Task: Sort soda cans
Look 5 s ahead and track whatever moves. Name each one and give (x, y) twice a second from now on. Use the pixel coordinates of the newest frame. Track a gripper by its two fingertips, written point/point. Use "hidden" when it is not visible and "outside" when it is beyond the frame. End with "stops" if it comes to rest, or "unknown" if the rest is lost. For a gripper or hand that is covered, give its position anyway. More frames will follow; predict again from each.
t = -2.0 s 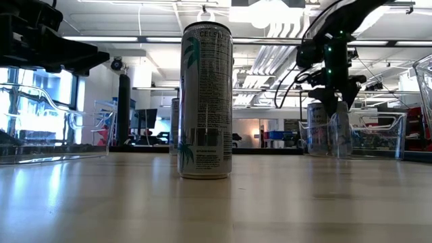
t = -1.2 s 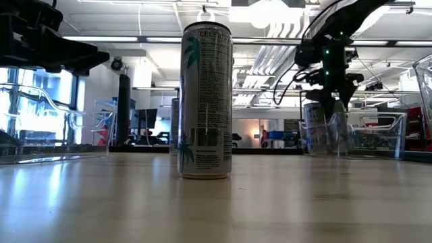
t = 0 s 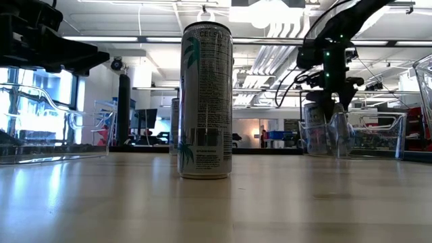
silver Celsius can with palm print: (340, 130) (340, 130) (343, 129) (351, 138) (362, 145) (364, 146) (366, 146) (369, 146) (367, 146) (358, 146) (359, 137)
robot's right gripper: (329, 119)/(342, 113) (327, 121)/(341, 115) (325, 119)/(338, 114) (329, 119)/(340, 114) (342, 112)/(351, 106) (336, 112)/(345, 110) (351, 125)/(367, 122) (364, 142)/(381, 138) (367, 148)/(384, 144) (351, 150)/(371, 150) (356, 146)/(369, 144)

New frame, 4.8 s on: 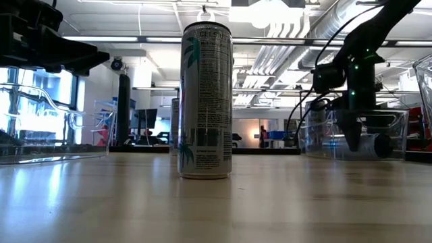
silver Celsius can with palm print: (358, 146) (360, 124) (331, 85) (287, 57) (279, 37) (278, 52) (275, 52) (266, 44) (261, 43) stops
robot's left gripper: (109, 56)/(98, 51) (109, 56)/(98, 51) (109, 56)/(98, 51) (109, 56)/(98, 51) (105, 13)/outside (108, 15)/outside (146, 41)/(147, 32) (181, 43)/(186, 32) (215, 37)/(218, 28) (236, 31)/(240, 16) (244, 25)/(244, 8)
robot's right gripper: (354, 150)/(372, 148) (357, 124)/(370, 123) (338, 77)/(346, 79) (293, 60)/(296, 63) (287, 44)/(287, 48) (287, 58)/(285, 60) (285, 61)/(282, 65) (268, 49)/(268, 55) stops

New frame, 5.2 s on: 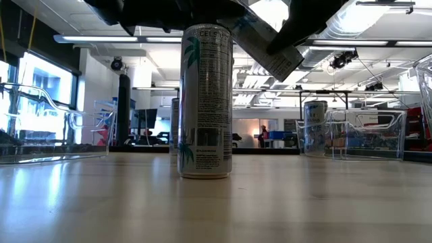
silver Celsius can with palm print: (262, 41) (256, 39) (249, 36) hidden (274, 1) (274, 1) (276, 2) stops
robot's left gripper: (244, 24)/(244, 10) (236, 29)/(239, 21) outside outside outside outside outside outside outside outside outside
robot's right gripper: (267, 53)/(267, 57) (286, 63)/(292, 61) (280, 54)/(284, 66) outside outside outside outside outside outside outside outside

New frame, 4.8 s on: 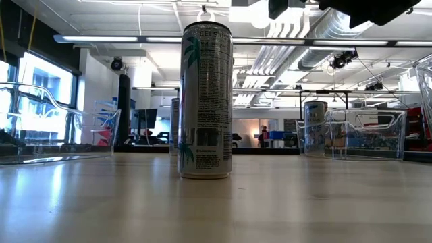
silver Celsius can with palm print: (279, 5) (278, 4) (285, 4) (271, 2) (278, 2) (291, 12) (317, 52) (342, 96) (337, 114) (333, 129) (333, 129)
robot's left gripper: outside outside outside outside outside outside/(188, 4) (182, 2)/(184, 14) stops
robot's right gripper: outside outside outside outside outside outside (326, 39)/(331, 39) (340, 95)/(346, 94) (333, 114)/(340, 113) (328, 115)/(338, 114) (328, 95)/(339, 93)

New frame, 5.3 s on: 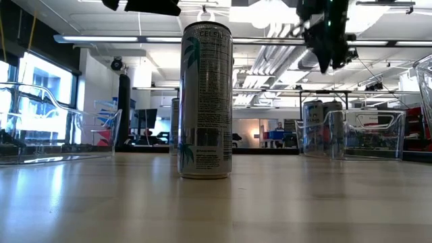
robot's left gripper: (177, 0)/(179, 11) (148, 9)/(146, 10) outside (156, 40)/(163, 36) (173, 76)/(186, 75) (178, 101)/(192, 101) (170, 102)/(183, 105) (172, 114)/(185, 112) (176, 115)/(189, 113) (183, 127)/(195, 127) (191, 128)/(200, 129)
robot's right gripper: (323, 71)/(333, 67) outside/(268, 3) (229, 0)/(229, 18) (240, 6)/(247, 17) (235, 13)/(243, 23) (235, 7)/(242, 20) (234, 3)/(242, 17) (234, 1)/(242, 16) outside/(239, 10) outside/(239, 9) (234, 0)/(242, 17)

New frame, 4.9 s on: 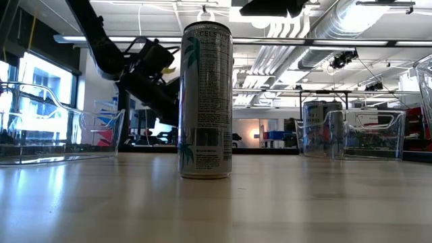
white can with blue band: hidden hidden (230, 105) (236, 95) (231, 102) (229, 107) (251, 94) (302, 59) (331, 86) (319, 119) (316, 126)
robot's left gripper: (189, 127)/(198, 127) (195, 136)/(203, 135) (231, 106)/(234, 100) (238, 97)/(235, 94) (233, 105)/(229, 103) (230, 109)/(225, 107) (213, 124)/(215, 127) (200, 134)/(205, 139) stops
robot's right gripper: outside/(240, 13) outside/(268, 25) (297, 7)/(297, 26) (265, 53)/(267, 58) (241, 68)/(237, 75) (226, 76)/(223, 83) (243, 70)/(249, 77) (298, 35)/(310, 42) (318, 68)/(334, 69) (307, 97)/(321, 98) (308, 108)/(324, 110)

